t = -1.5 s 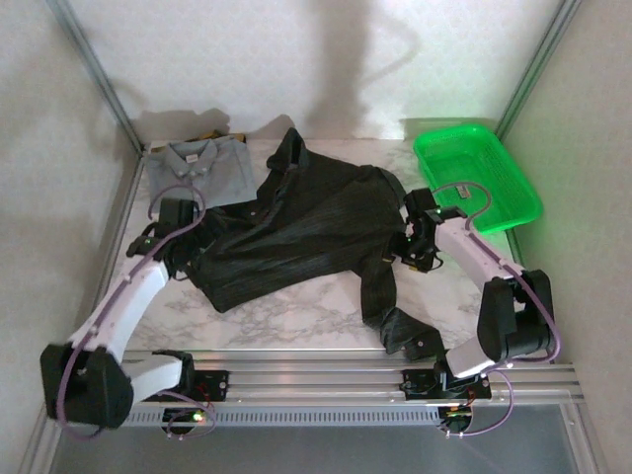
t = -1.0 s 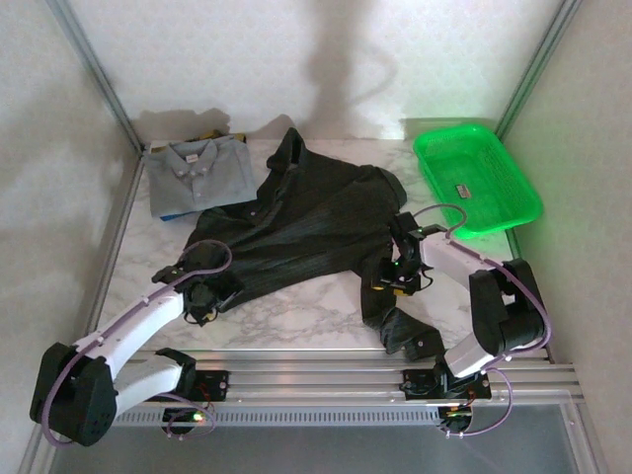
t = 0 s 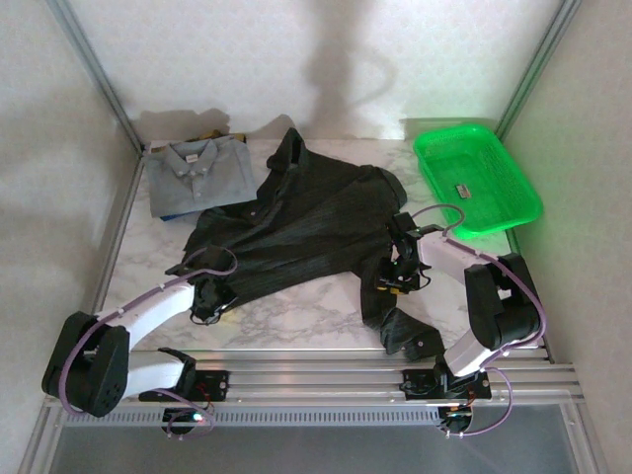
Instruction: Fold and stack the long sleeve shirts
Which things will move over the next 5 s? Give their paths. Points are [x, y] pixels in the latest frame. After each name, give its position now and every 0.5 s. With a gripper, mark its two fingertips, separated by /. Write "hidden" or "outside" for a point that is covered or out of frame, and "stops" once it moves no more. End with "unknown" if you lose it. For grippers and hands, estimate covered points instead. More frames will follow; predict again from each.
robot's left gripper: [221, 309]/[223, 307] [218, 302]/[218, 302] [215, 304]/[215, 303] [211, 311]/[212, 311] [211, 303]/[211, 303] [206, 297]/[206, 297] [204, 293]/[204, 293] [199, 293]/[203, 287] [186, 245]/[208, 216] [269, 247]/[298, 231] [286, 244]/[314, 230]
robot's right gripper: [381, 288]/[391, 291] [388, 286]/[403, 290] [397, 297]/[397, 297] [410, 290]/[410, 290] [416, 266]/[416, 266] [404, 240]/[404, 240] [400, 228]/[400, 228] [393, 223]/[393, 223] [391, 203]/[411, 208] [418, 290]/[441, 300] [419, 307]/[432, 316]

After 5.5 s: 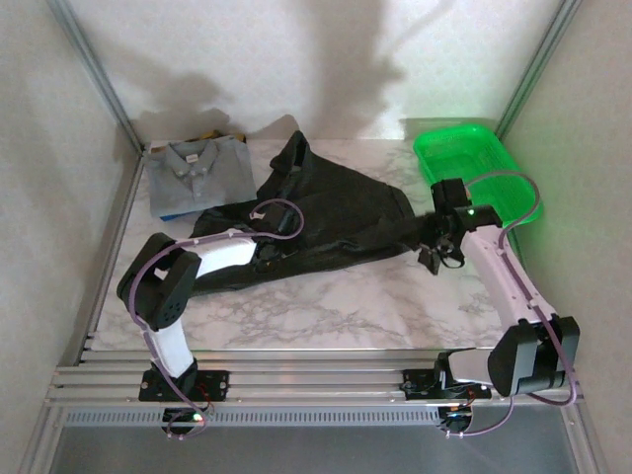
robot's left gripper: [271, 255]/[300, 242] [268, 254]/[297, 241] [267, 232]/[296, 216] [246, 223]/[272, 200] [211, 240]/[236, 214] [252, 252]/[283, 237] [295, 269]/[313, 270] [299, 270]/[315, 273] [302, 268]/[302, 268] [243, 275]/[257, 267] [237, 296]/[256, 275]
robot's right gripper: [436, 248]/[436, 248] [403, 192]/[403, 192] [364, 176]/[364, 176] [325, 209]/[326, 208] [269, 259]/[287, 248] [362, 232]/[389, 241] [366, 221]/[385, 232] [358, 219]/[373, 230] [354, 231]/[360, 235] [357, 235]/[363, 239] [347, 227]/[365, 236]

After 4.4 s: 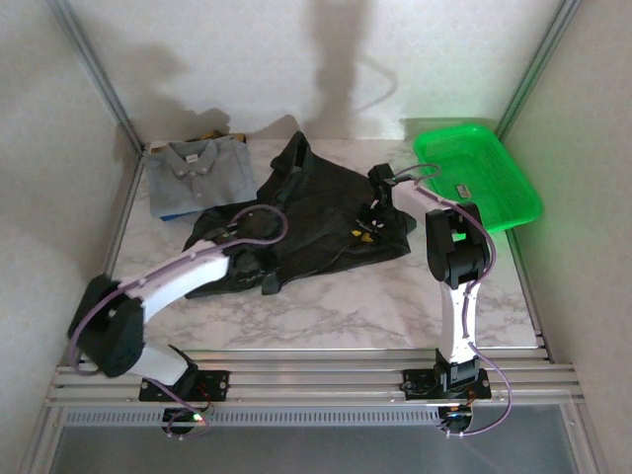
black pinstriped shirt: [297, 223] [297, 224] [297, 224] [297, 224] [297, 224] [297, 224] [297, 224] [297, 224] [297, 225] [298, 226] [307, 234]
robot's left gripper: [259, 269]/[269, 265] [232, 296]/[252, 275] [245, 300]/[265, 284] [263, 284]/[266, 282] [249, 270]/[249, 270] [224, 260]/[225, 260] [207, 263]/[207, 263] [201, 266]/[201, 265] [196, 263]/[197, 263] [197, 280]/[199, 280] [198, 246]/[227, 229]
robot's right gripper: [357, 235]/[364, 239] [349, 232]/[365, 240] [353, 212]/[378, 219] [358, 224]/[387, 231] [359, 228]/[389, 234] [357, 229]/[386, 235] [361, 233]/[390, 240] [364, 241]/[379, 245] [371, 253]/[379, 256] [373, 253]/[381, 256] [388, 266]/[396, 268]

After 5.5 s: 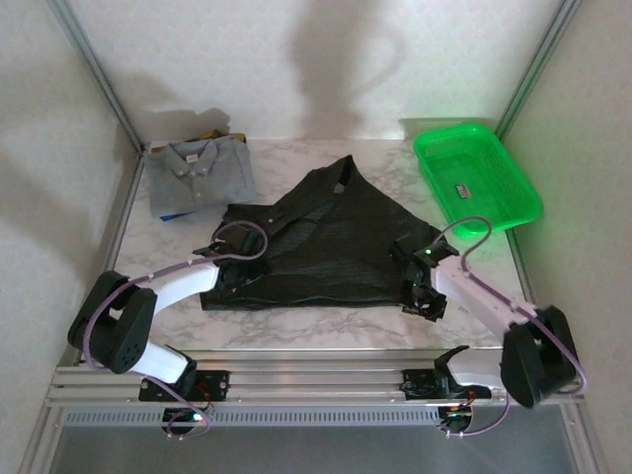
black pinstriped shirt: [326, 250] [323, 262] [322, 271] stops
robot's left gripper: [237, 283]/[264, 269] [233, 294]/[260, 278] [230, 298]/[259, 279] [233, 237]/[260, 216] [228, 255]/[256, 235] [229, 258]/[256, 238] [227, 267]/[254, 247] [225, 275]/[252, 255] [226, 274]/[253, 255] [226, 274]/[253, 255] [226, 267]/[253, 248]
robot's right gripper: [415, 313]/[426, 316] [383, 275]/[395, 279] [383, 287]/[403, 292] [346, 183]/[369, 180] [338, 186]/[359, 185] [319, 211]/[338, 218] [318, 211]/[332, 219] [329, 202]/[330, 203] [329, 168]/[329, 168] [333, 154]/[333, 154] [327, 155]/[337, 170]

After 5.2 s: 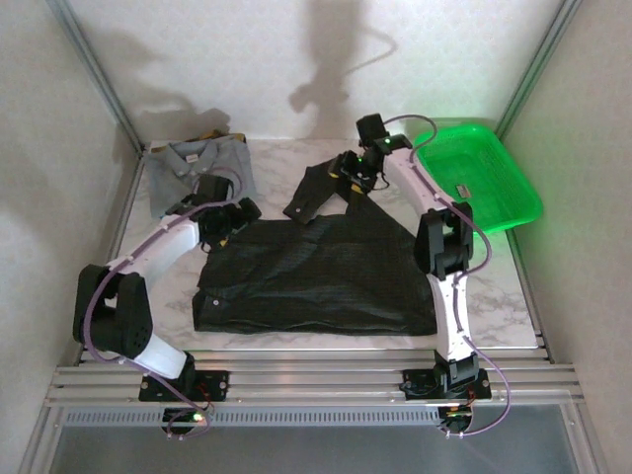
black pinstriped shirt: [322, 269] [322, 269] [322, 269] [322, 269] [322, 269] [322, 269] [322, 270] [323, 271] [323, 272] [323, 277] [322, 283]
folded grey shirt: [200, 177] [200, 177] [200, 177] [200, 177] [200, 177] [200, 177] [200, 180] [199, 185] [199, 190] [199, 199] [199, 210]
robot's left gripper: [226, 237]/[253, 216] [204, 223]/[228, 210] [210, 219]/[230, 212] [220, 221]/[234, 218] [228, 217]/[231, 217] [232, 215]/[232, 215] [225, 211]/[225, 211] [218, 212]/[218, 212] [214, 224]/[215, 224] [212, 248]/[212, 247] [200, 273]/[221, 262]
robot's right gripper: [335, 175]/[353, 186] [372, 192]/[387, 194] [365, 195]/[377, 196] [367, 199]/[377, 199] [368, 199]/[375, 199] [366, 197]/[366, 197] [374, 192]/[374, 192] [383, 197]/[383, 197] [392, 219]/[392, 219] [396, 251]/[396, 251] [389, 284]/[402, 287]

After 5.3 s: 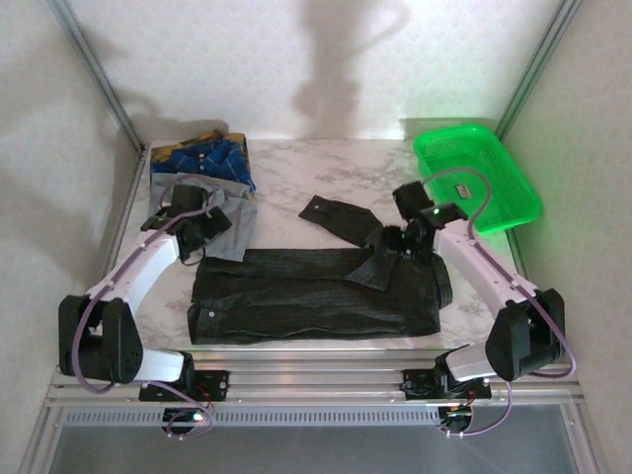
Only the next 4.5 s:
folded grey shirt: [199, 216] [199, 216] [199, 216] [199, 216] [199, 217] [193, 190] [194, 181] [196, 179] [198, 205] [199, 226]
robot's left gripper: [192, 246]/[220, 224] [179, 214]/[208, 194] [135, 222]/[160, 200] [145, 221]/[167, 203] [167, 213]/[171, 209] [157, 183]/[158, 182] [154, 154]/[154, 153] [155, 177]/[156, 176] [160, 228]/[162, 227] [160, 231]/[161, 230]
robot's right gripper: [384, 250]/[411, 257] [353, 225]/[379, 231] [273, 208]/[295, 213] [237, 218]/[257, 223] [233, 218]/[237, 220] [225, 192]/[226, 192] [236, 151]/[237, 152] [235, 168]/[235, 168] [237, 208]/[241, 212] [259, 219]/[276, 228]

